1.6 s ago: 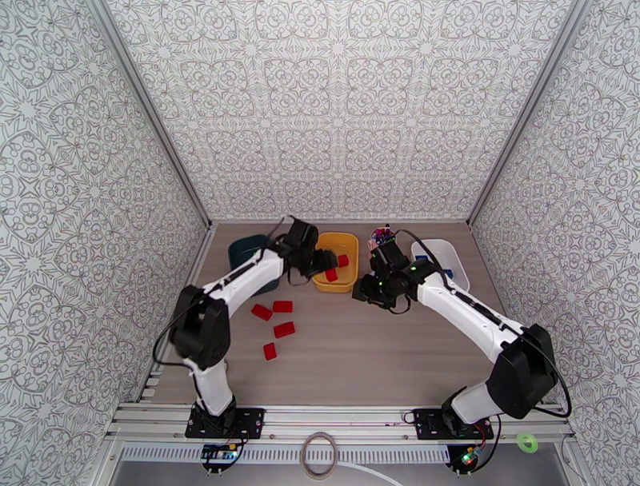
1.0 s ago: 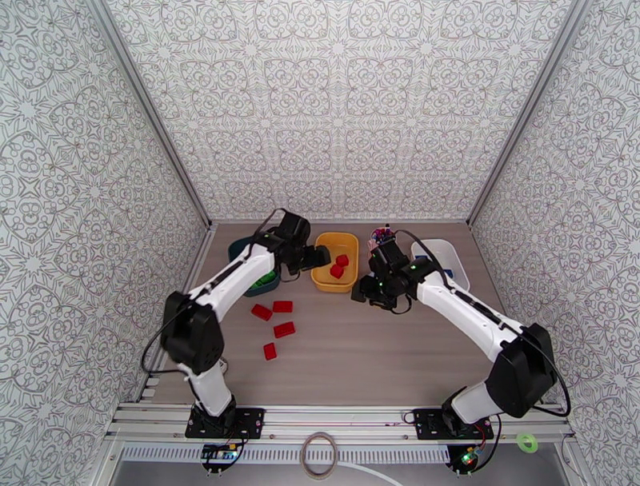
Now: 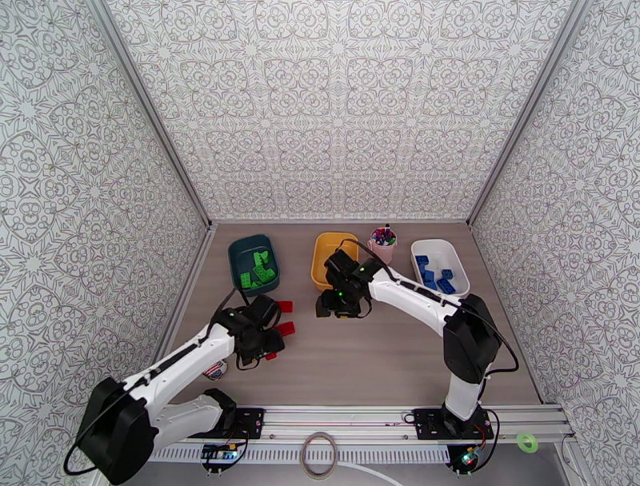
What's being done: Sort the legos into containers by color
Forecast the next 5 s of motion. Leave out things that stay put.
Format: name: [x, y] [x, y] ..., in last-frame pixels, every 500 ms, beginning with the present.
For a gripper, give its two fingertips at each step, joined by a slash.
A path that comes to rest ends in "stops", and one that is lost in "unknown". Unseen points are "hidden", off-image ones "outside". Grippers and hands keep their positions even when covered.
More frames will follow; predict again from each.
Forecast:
small red lego brick: [270, 351] hidden hidden hidden hidden hidden [331, 272] [328, 278] stops
left gripper: [268, 358]/[264, 342] [268, 357]/[265, 343] [269, 356]/[266, 343] [273, 349]/[271, 338] [292, 318]/[290, 306] [312, 288]/[309, 274] [323, 267]/[320, 253] [303, 290]/[300, 276] [286, 320]/[283, 305] [284, 333]/[281, 318] [285, 336]/[282, 321]
right gripper: [332, 319]/[334, 307] [334, 321]/[336, 309] [336, 323]/[338, 311] [340, 324]/[342, 312] [353, 317]/[355, 305] [366, 310]/[369, 298] [374, 303]/[378, 291] [365, 301]/[368, 289] [354, 300]/[357, 288] stops

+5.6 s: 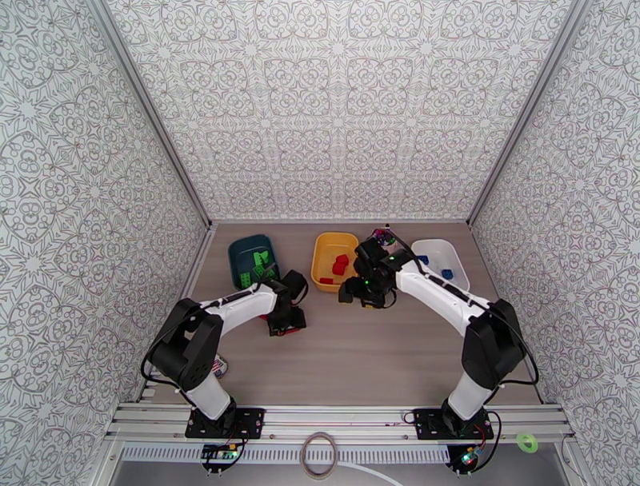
red lego brick: [289, 327] hidden [338, 260] stops
red lego brick: hidden [283, 306] [283, 306] [283, 306] [283, 306] [283, 306] [283, 306] [286, 305] [298, 297] [320, 268] [329, 272]
left gripper: [290, 332]/[287, 321] [313, 307]/[311, 296] [331, 276]/[329, 265] [335, 261]/[333, 246] [300, 287]/[299, 272] [284, 304]/[284, 289] [283, 310]/[283, 297] [286, 309]/[286, 298] [296, 300]/[296, 289] [318, 268]/[317, 254] [313, 267]/[312, 253]
right gripper: [354, 304]/[357, 292] [368, 304]/[372, 292] [378, 307]/[383, 295] [382, 308]/[387, 296] [368, 305]/[372, 293] [355, 307]/[359, 295] [353, 308]/[357, 296] [356, 310]/[360, 298] [360, 308]/[365, 296] [373, 306]/[377, 294] [377, 307]/[382, 295]

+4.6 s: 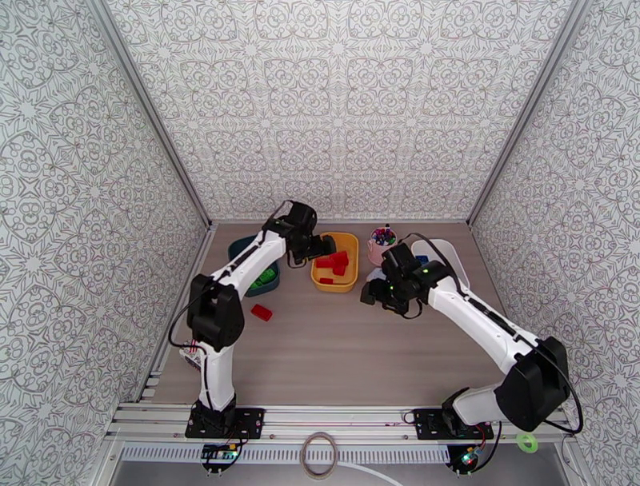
red lego brick: [325, 262] [330, 274] stops
red lego brick: [262, 312] [262, 312] [262, 312] [262, 312] [262, 312] [270, 315] [296, 300] [319, 272] stops
left gripper: [322, 261]/[321, 247] [311, 269]/[310, 255] [266, 312]/[273, 299] [257, 318]/[265, 304] [259, 317]/[266, 305] [267, 319]/[273, 309] [292, 304]/[297, 294] [318, 270]/[322, 259] [318, 265]/[319, 251] [276, 250]/[283, 241] [223, 231]/[237, 230]
right gripper: [375, 305]/[380, 293] [377, 307]/[382, 295] [363, 304]/[367, 292] [354, 306]/[356, 294] [353, 305]/[355, 293] [361, 302]/[363, 290] [376, 300]/[380, 288] [388, 307]/[393, 295] [395, 310]/[400, 298] [408, 294]/[414, 283] [434, 258]/[443, 253]

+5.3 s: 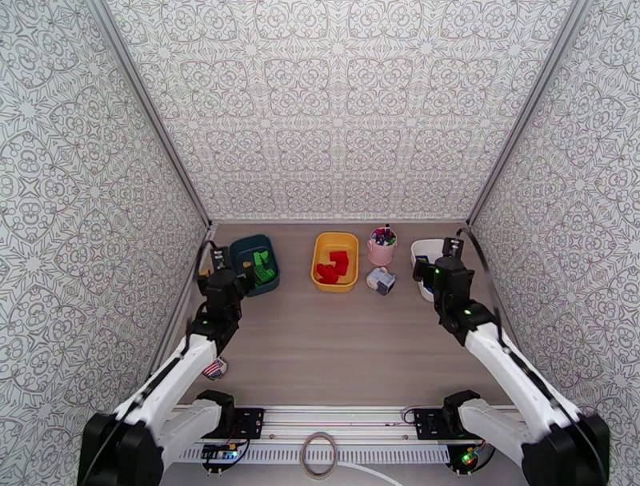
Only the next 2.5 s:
left gripper: [215, 250]/[226, 249] [215, 258]/[226, 257] [215, 266]/[226, 265] stops
right gripper: [447, 238]/[461, 240] [442, 252]/[455, 253] [438, 266]/[450, 267] stops

